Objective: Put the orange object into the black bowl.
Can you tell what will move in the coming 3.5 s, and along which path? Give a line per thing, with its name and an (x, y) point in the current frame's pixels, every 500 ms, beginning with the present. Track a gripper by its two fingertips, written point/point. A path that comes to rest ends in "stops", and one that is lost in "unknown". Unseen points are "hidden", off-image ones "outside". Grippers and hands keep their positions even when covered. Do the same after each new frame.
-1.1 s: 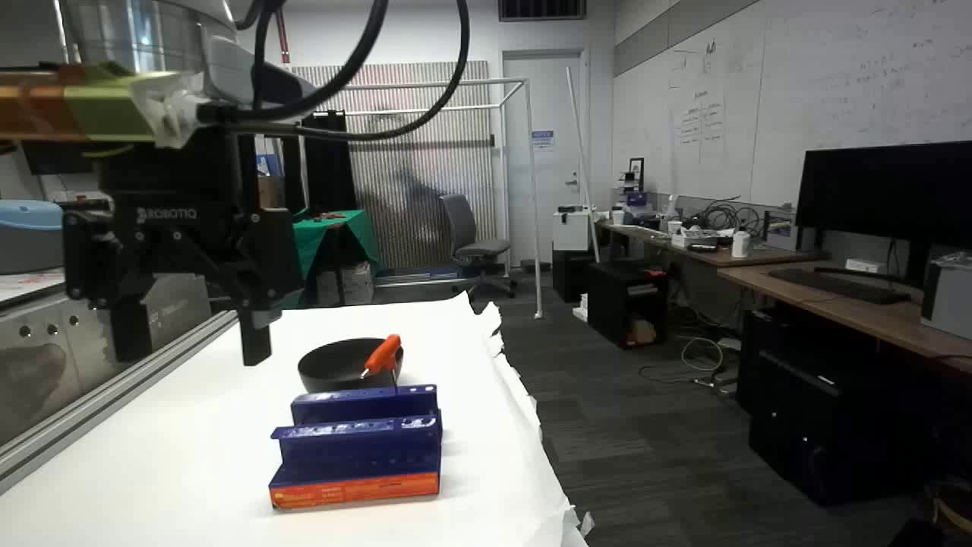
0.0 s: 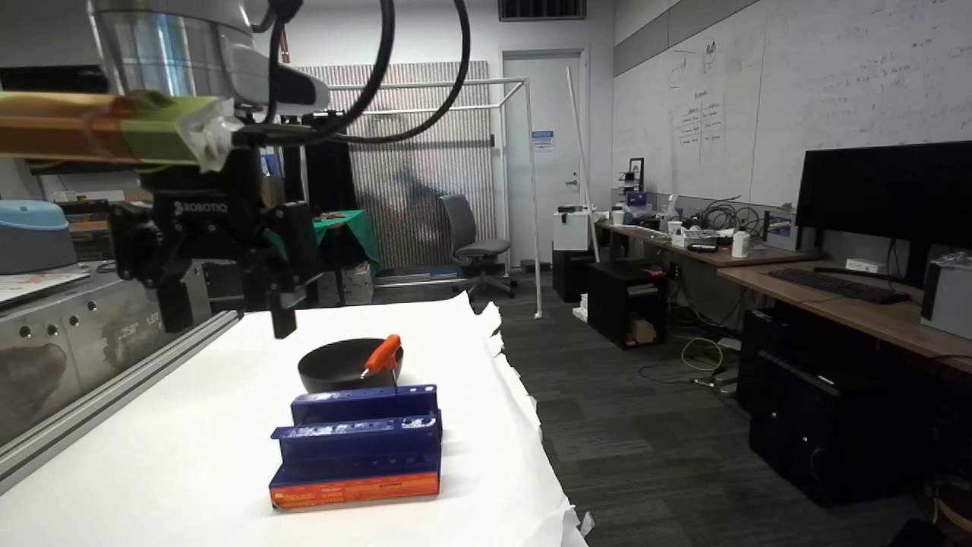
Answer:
orange T-handle hex key: (386, 369) (386, 369) (387, 369) (390, 368) (376, 329) (346, 278) (342, 310) (338, 342)
gripper: (283, 335)/(184, 331) (352, 318)/(280, 315) (408, 348)/(351, 348) (408, 363)/(389, 364) (398, 324)/(384, 324) (357, 250)/(345, 245) (359, 305)/(350, 298) (355, 352)/(347, 345)

